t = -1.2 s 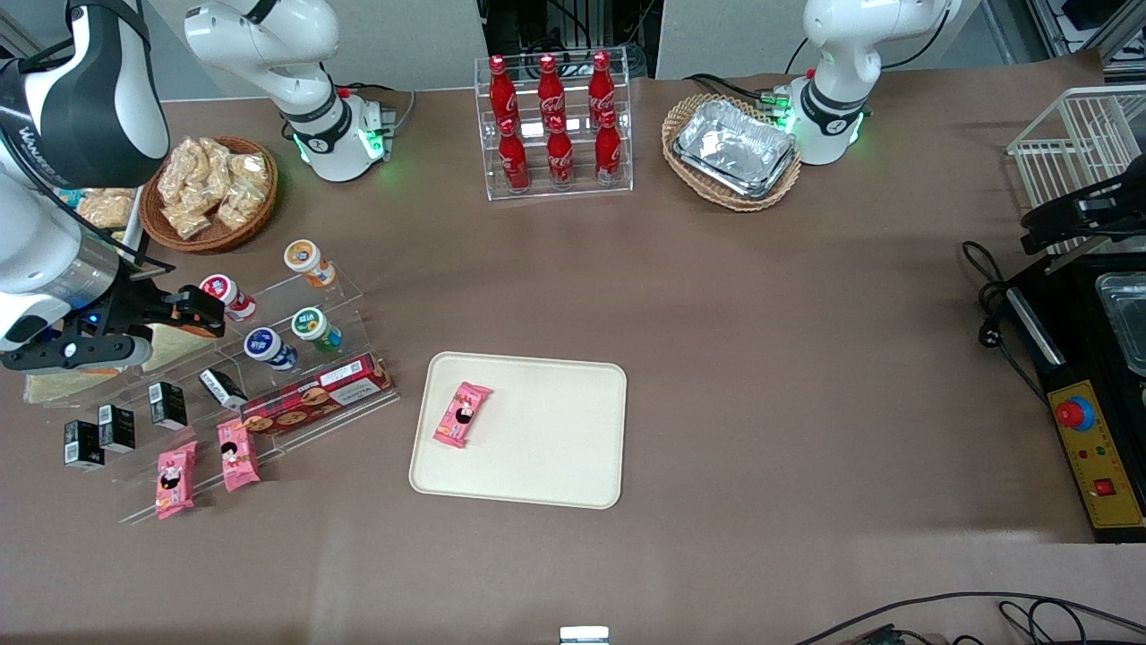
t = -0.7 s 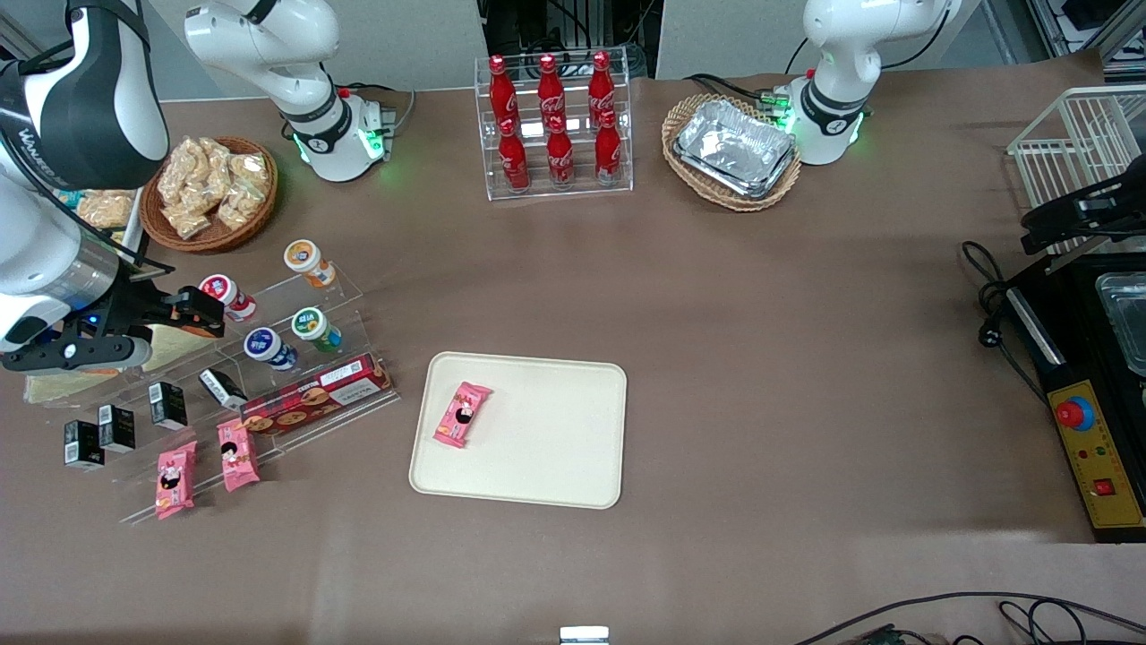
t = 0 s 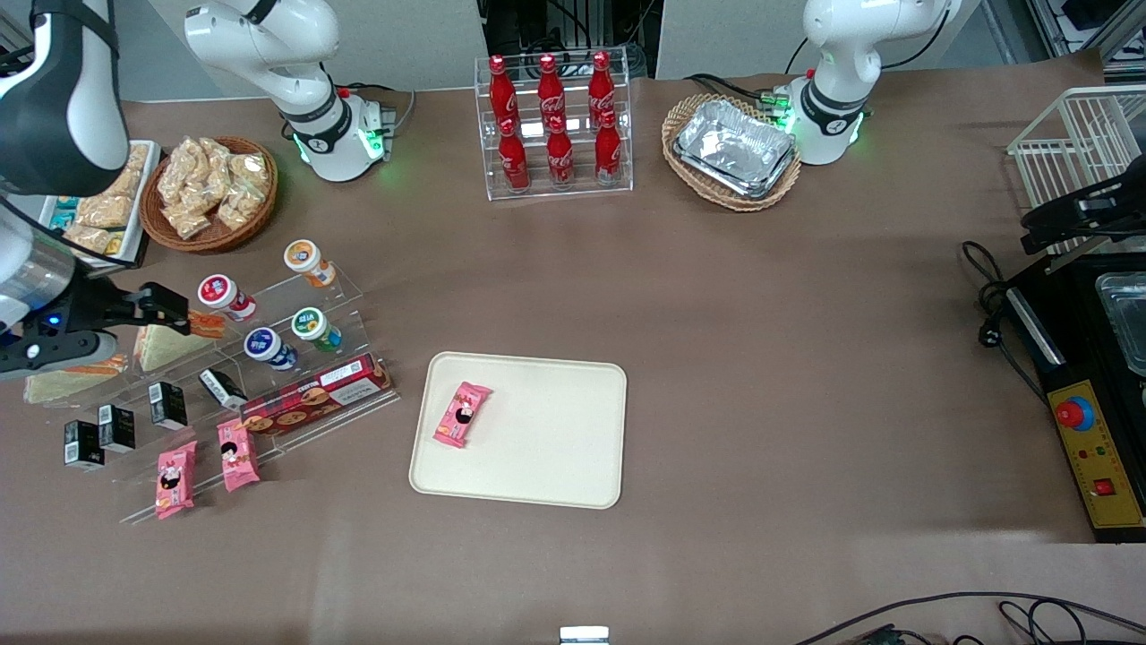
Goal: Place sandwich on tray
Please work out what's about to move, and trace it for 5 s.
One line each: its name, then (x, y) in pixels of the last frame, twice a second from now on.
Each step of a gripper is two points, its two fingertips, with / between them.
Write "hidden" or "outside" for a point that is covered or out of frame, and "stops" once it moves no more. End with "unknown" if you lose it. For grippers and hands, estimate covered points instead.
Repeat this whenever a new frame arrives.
gripper: (120, 343)/(187, 329) (43, 345)/(108, 314) (14, 349)/(62, 299) (16, 374)/(39, 316) outside/(11, 323) (9, 396)/(16, 340) (19, 388)/(25, 336) (41, 386)/(48, 335) (52, 381)/(60, 340) (47, 374)/(54, 353) (27, 381)/(35, 366)

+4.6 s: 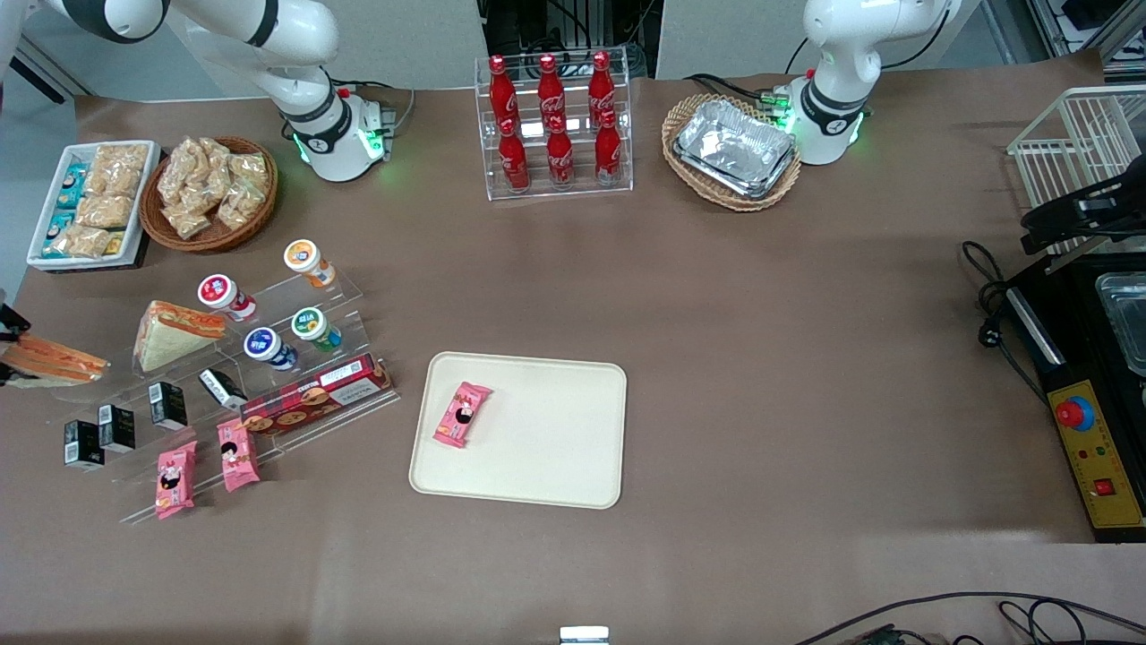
wrapped triangular sandwich: (52, 364) (57, 376) (183, 401) (319, 398) (421, 409) (471, 434) (500, 442) (506, 445) stops
gripper: (36, 376)/(45, 354) (47, 386)/(54, 372) (166, 405)/(173, 391) (301, 391)/(306, 377) (413, 415)/(417, 403) (457, 440)/(461, 428) (495, 443)/(498, 431) (503, 450)/(505, 439) (508, 451)/(510, 440) (503, 467)/(512, 427) (495, 464)/(509, 413)

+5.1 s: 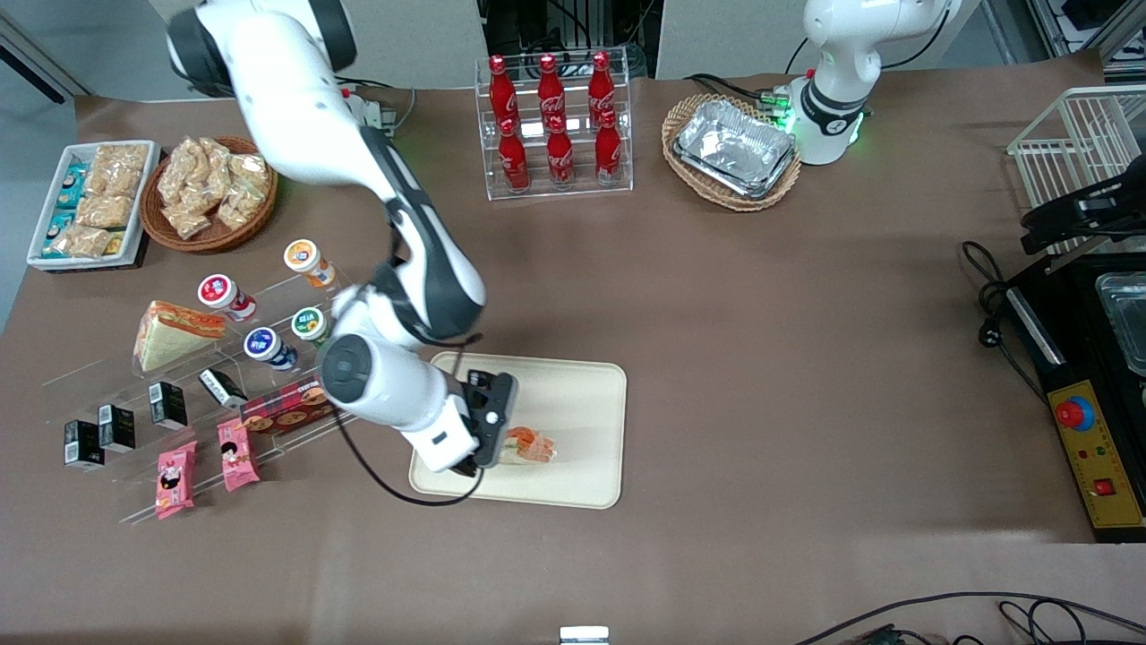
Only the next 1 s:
gripper: (488, 458)/(503, 404) (369, 411)/(391, 350) (230, 345)/(279, 296)

